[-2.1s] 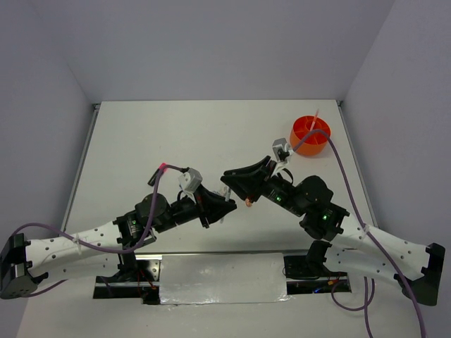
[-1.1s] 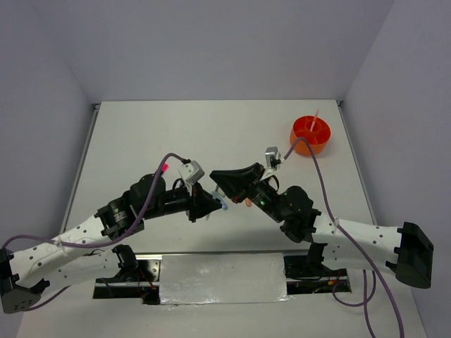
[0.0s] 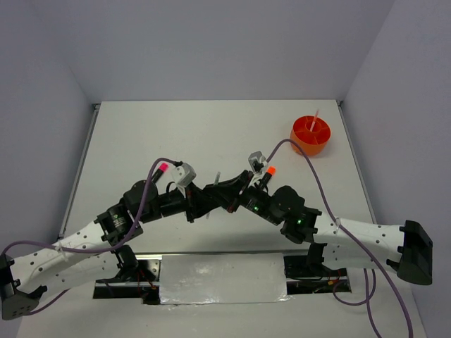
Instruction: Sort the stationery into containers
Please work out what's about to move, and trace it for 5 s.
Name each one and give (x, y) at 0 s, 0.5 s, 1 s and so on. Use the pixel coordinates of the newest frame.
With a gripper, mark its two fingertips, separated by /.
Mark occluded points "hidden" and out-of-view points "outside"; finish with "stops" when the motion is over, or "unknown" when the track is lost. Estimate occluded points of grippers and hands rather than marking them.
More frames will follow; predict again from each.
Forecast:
grey pen: (213, 195) (265, 154) (307, 121) (318, 116) (315, 120) stops
black highlighter with orange cap: (266, 177) (266, 177) (266, 177) (266, 177) (266, 177) (266, 177) (266, 177) (266, 177) (266, 178) (266, 179) (280, 152)
robot's left gripper: (219, 199)/(220, 201) (196, 180)/(217, 191) (170, 195)/(192, 205) (175, 198)/(195, 210) (175, 199)/(194, 212) (175, 198)/(194, 211) (159, 193)/(183, 200) (151, 192)/(177, 195) stops
robot's right gripper: (204, 188)/(205, 188) (255, 150)/(257, 149) (309, 108)/(311, 108) (324, 99)/(325, 99) (320, 103)/(322, 103) (309, 105)/(331, 111) (292, 103)/(315, 115) (268, 165)/(288, 173) (264, 170)/(280, 176) (269, 173)/(271, 174) (272, 141)/(278, 142)

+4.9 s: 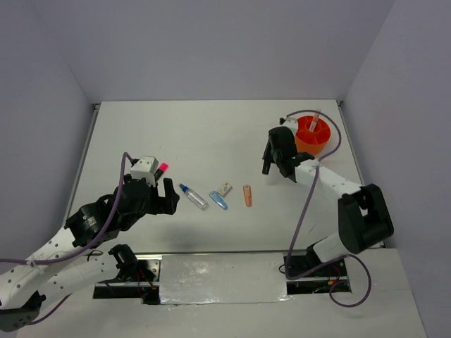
black highlighter with orange cap: (268, 162) (315, 128) (332, 124) (329, 125) (327, 127) (325, 134) stops
robot's left gripper: (153, 192)/(178, 196) (154, 192)/(178, 196) (156, 193)/(180, 198) (159, 194)/(182, 200) (157, 193)/(181, 199) (156, 193)/(180, 199) (152, 188)/(178, 192) (146, 153)/(168, 154) (146, 176)/(166, 175) (148, 178)/(157, 178) (153, 173)/(160, 173)
robot's right gripper: (267, 151)/(273, 153) (330, 113)/(335, 116) (341, 111)/(346, 115) (335, 113)/(340, 116) (332, 116)/(337, 118) (326, 121)/(341, 130) (320, 105)/(338, 119) (267, 161)/(284, 166) (269, 181)/(286, 180) (272, 187)/(289, 185) (269, 187)/(285, 186)

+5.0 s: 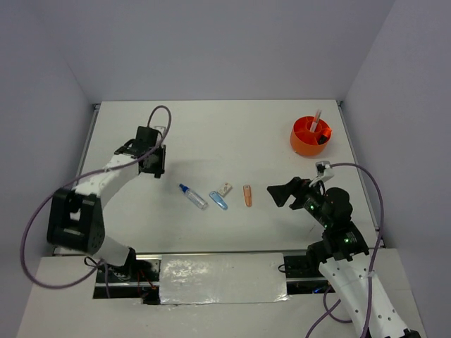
black highlighter with pink cap: (159, 166) (211, 183) (237, 187) (240, 183) (251, 175) (317, 137) (329, 131) (327, 133) stops
robot's left gripper: (156, 169)/(163, 170) (217, 187)/(222, 192) (233, 189)/(238, 195) (233, 187)/(239, 193) (221, 173)/(242, 187) (169, 187)/(191, 198) (170, 197)/(191, 210) (170, 198)/(190, 211) (168, 197)/(189, 209) (151, 195)/(178, 198) (148, 194)/(174, 197)
robot's right gripper: (268, 187)/(285, 186) (266, 169)/(277, 173) (243, 174)/(253, 177) (239, 172)/(241, 172) (245, 157)/(248, 157) (326, 121)/(329, 124) (341, 118)/(344, 121) (336, 119)/(340, 122) (328, 111)/(345, 125) (259, 145)/(281, 150) (241, 191)/(261, 190)

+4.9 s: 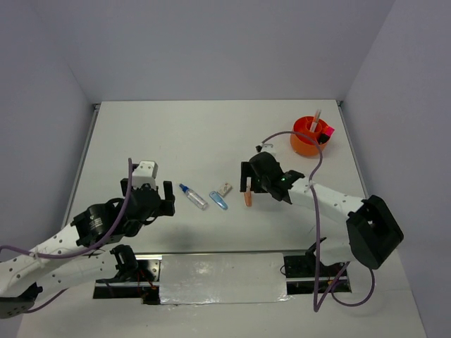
orange correction tape: (247, 196) (247, 196) (246, 195) (267, 147) hidden hidden hidden hidden hidden hidden hidden
robot's left gripper: (147, 194)/(173, 196) (155, 196)/(181, 200) (155, 195)/(181, 200) (155, 195)/(181, 200) (154, 194)/(179, 200) (159, 196)/(183, 204) stops
robot's right gripper: (242, 185)/(263, 185) (239, 192)/(255, 190) (242, 190)/(247, 189) (251, 148)/(257, 148) (321, 105)/(325, 109) (342, 90)/(347, 94) (331, 105)/(336, 109) (328, 107)/(333, 110) (326, 107)/(331, 110) (323, 114)/(329, 117) (320, 107)/(333, 114)

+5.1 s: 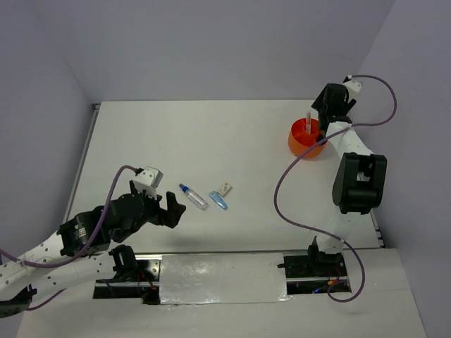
blue correction tape: (218, 200) (218, 200) (218, 200) (218, 200) (218, 200) (218, 200) (218, 200) (217, 198) (218, 172) (308, 115) hidden
robot's right gripper: (322, 102)/(336, 111) (259, 110)/(282, 120) (223, 174)/(245, 181) (214, 189)/(228, 185) (211, 199)/(221, 192) (210, 202)/(219, 195) (210, 200)/(218, 194) (212, 199)/(216, 195) (209, 165)/(215, 162) (319, 95)/(325, 99) (334, 90)/(339, 95)

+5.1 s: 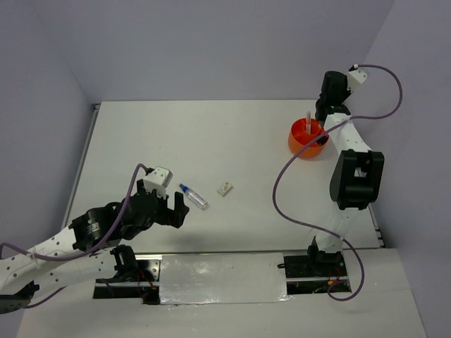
blue correction tape: hidden (320, 113) (319, 119) (321, 121) (321, 122) (321, 122) hidden hidden hidden hidden hidden
robot's right gripper: (334, 91)/(339, 95) (326, 101)/(331, 104) (323, 112)/(328, 115) (326, 107)/(332, 111) (326, 111)/(332, 114) (325, 110)/(333, 115) (320, 107)/(333, 115) (272, 104)/(295, 113) (212, 172)/(235, 177) (220, 186)/(237, 191) (225, 188)/(232, 189)

